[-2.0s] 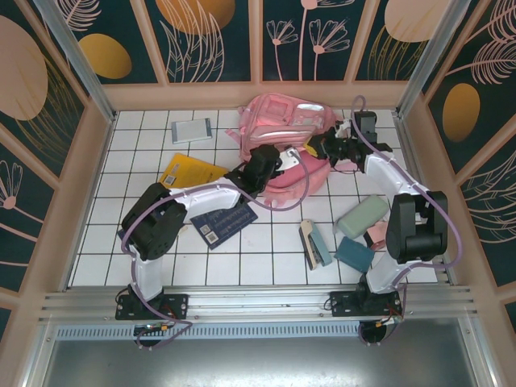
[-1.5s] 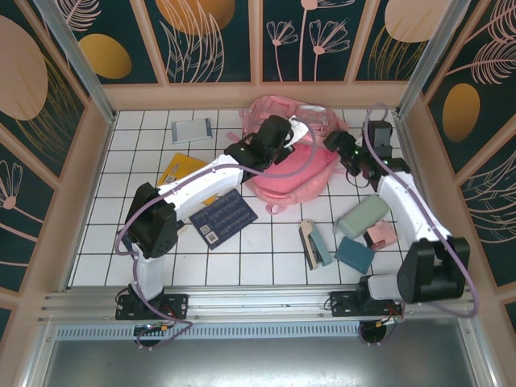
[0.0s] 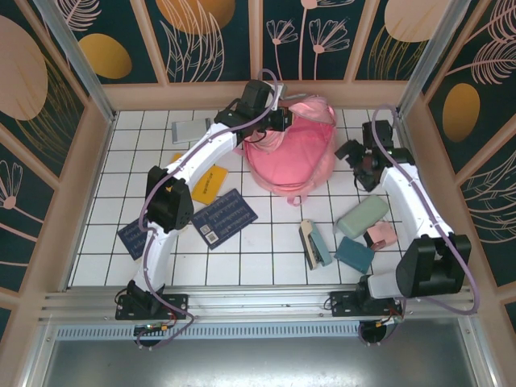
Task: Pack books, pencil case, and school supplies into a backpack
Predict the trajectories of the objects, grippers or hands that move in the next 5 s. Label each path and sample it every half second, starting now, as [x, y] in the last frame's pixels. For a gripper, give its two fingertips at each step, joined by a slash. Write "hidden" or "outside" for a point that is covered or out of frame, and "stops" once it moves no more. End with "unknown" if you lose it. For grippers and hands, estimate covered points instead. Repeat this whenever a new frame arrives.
pink backpack: [289, 146] [293, 146] [295, 146] [295, 145] [292, 143] [290, 141] [305, 139] [305, 135] [300, 137] stops
green pencil case: [362, 217] [362, 217] [362, 217] [360, 208] [346, 167] [310, 142] hidden hidden hidden hidden hidden
robot's left gripper: [291, 114]/[292, 114] [298, 115]/[298, 115] [299, 115]/[300, 115] [299, 115]/[299, 115] [291, 101]/[291, 101] [291, 100]/[291, 100] [308, 100]/[309, 100] [302, 86]/[302, 86] [303, 89]/[303, 89] [303, 92]/[303, 91] [303, 94]/[304, 94]
robot's right gripper: [349, 150]/[366, 174] [350, 203]/[362, 231] [346, 208]/[358, 233] [349, 212]/[359, 231] [330, 173]/[343, 184] [301, 151]/[311, 162] [305, 108]/[312, 122] [303, 105]/[318, 125] [318, 127]/[339, 143] [383, 203]/[399, 228] [392, 213]/[403, 241]

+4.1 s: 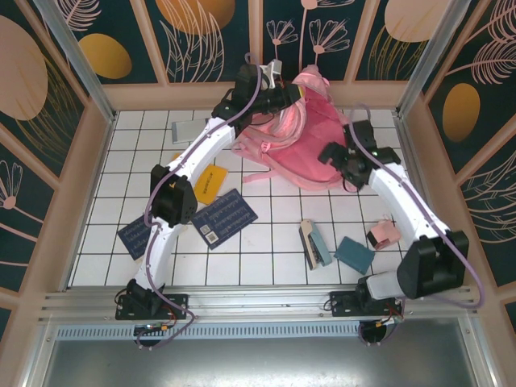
pink backpack: [299, 137] [299, 138] [299, 138] [297, 139] [297, 139] [296, 139] [295, 138] [293, 138] [291, 139] stops
pink pencil sharpener: [383, 235] [383, 235] [377, 228] [366, 214] [364, 212] [362, 201] [343, 174] [311, 143] hidden hidden hidden
robot's left gripper: [302, 89]/[302, 88] [303, 92]/[303, 91] [303, 94]/[303, 94] [301, 98]/[301, 98] [300, 99]/[300, 98] [300, 98]/[300, 98] [296, 90]/[297, 89] [298, 91]/[298, 91] [298, 93]/[299, 93] [296, 92]/[296, 92] [298, 99]/[298, 98]
robot's right gripper: [332, 151]/[354, 170] [394, 211]/[407, 237] [385, 211]/[396, 238] [364, 197]/[377, 222] [362, 199]/[375, 218] [366, 195]/[378, 214] [343, 150]/[357, 168] [306, 122]/[319, 138] [285, 122]/[297, 137] [286, 113]/[304, 129] [307, 144]/[325, 157]

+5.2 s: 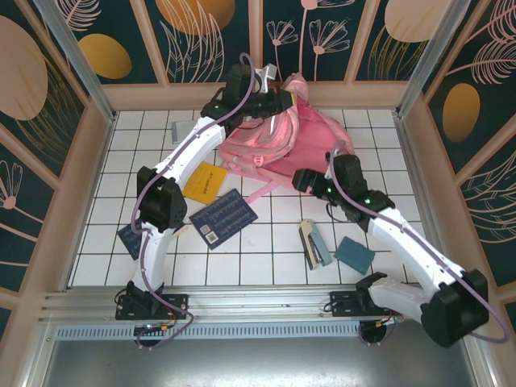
blue and cream stapler: [314, 244] [314, 244] [314, 244] [312, 234] [309, 225] [306, 211] [300, 180] [294, 150] [289, 133] [286, 137] [285, 139]
robot's left gripper: [295, 97]/[295, 97] [294, 99]/[295, 99] [294, 101]/[294, 101] [294, 101]/[295, 101] [294, 102]/[295, 101] [293, 104]/[293, 104] [290, 107]/[290, 107] [289, 108]/[290, 108] [289, 108]/[289, 108] [288, 104]/[288, 104] [286, 102]/[286, 102]
robot's right gripper: [301, 168]/[323, 178] [293, 224]/[321, 231] [301, 231]/[329, 240] [298, 240]/[322, 247] [301, 240]/[316, 245] [309, 196]/[322, 204] [304, 145]/[314, 155] [293, 120]/[298, 132] [293, 106]/[298, 128] [297, 107]/[305, 128] [332, 134]/[348, 156]

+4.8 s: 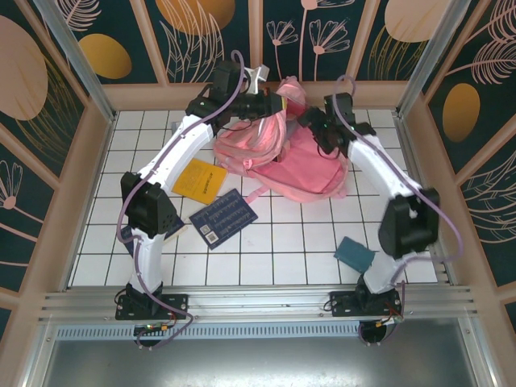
teal wallet: [355, 255] [355, 255] [354, 255] [329, 240] [317, 235] [316, 235] [310, 233] [308, 231] [306, 228] [306, 219] [306, 211]
robot's right gripper: [309, 115]/[323, 135] [354, 198]/[372, 224] [359, 233]/[372, 260] [335, 221]/[348, 246] [326, 213]/[339, 234] [323, 220]/[336, 236] [320, 227]/[329, 237] [317, 229]/[324, 236] [313, 228]/[318, 235] [313, 226]/[313, 227] [316, 203]/[316, 203]

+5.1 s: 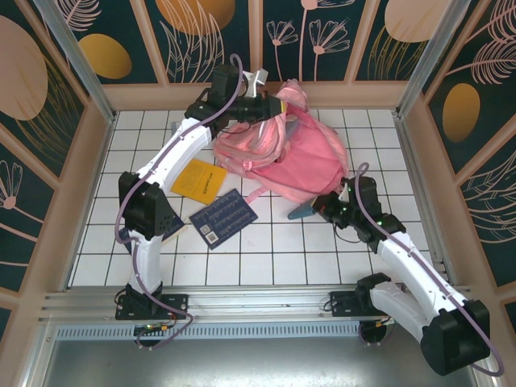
pink backpack: [282, 146] [279, 146] [279, 146] [278, 146] [277, 145] [277, 144] [288, 152] [300, 164] stops
teal wallet: [306, 209] [302, 182] [299, 138] hidden hidden hidden hidden hidden hidden hidden hidden
robot's left gripper: [285, 105]/[286, 105] [279, 102]/[279, 102] [279, 102]/[279, 102] [279, 102]/[279, 102] [278, 100]/[279, 100] [280, 100]/[281, 100] [317, 122]/[317, 122] [337, 143]/[346, 144] [236, 127]/[253, 126] [197, 189]/[214, 180] [197, 197]/[213, 187]
robot's right gripper: [316, 198]/[316, 199] [316, 175]/[317, 175] [313, 131]/[314, 131] [288, 110]/[288, 110] [275, 102]/[281, 111] [304, 104]/[316, 119] [330, 160]/[339, 174] [327, 175]/[336, 188] [291, 171]/[307, 179] [244, 206]/[259, 214] [236, 212]/[250, 223]

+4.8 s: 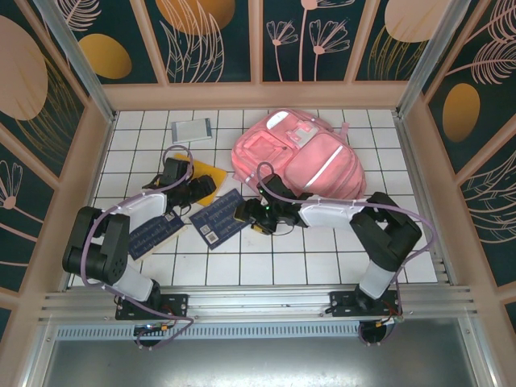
navy blue book: [223, 219] [225, 218] [227, 218] [230, 218] [231, 218] [231, 218] [232, 216] [233, 213] [234, 211] [282, 190] [343, 164]
robot's left gripper: [196, 193]/[212, 184] [199, 200]/[213, 189] [201, 207]/[215, 196] [210, 221]/[224, 210] [211, 220]/[224, 209] [213, 219]/[225, 209] [213, 219]/[225, 209] [218, 218]/[229, 209] [218, 219]/[228, 211] [208, 212]/[220, 204] [221, 152]/[240, 148]
robot's right gripper: [238, 211]/[251, 221] [235, 212]/[248, 223] [234, 206]/[247, 216] [241, 197]/[254, 207] [241, 207]/[256, 215] [236, 211]/[251, 219] [239, 205]/[249, 217] [224, 203]/[233, 212] [229, 203]/[238, 211] [242, 208]/[244, 209] [291, 156]/[293, 157]

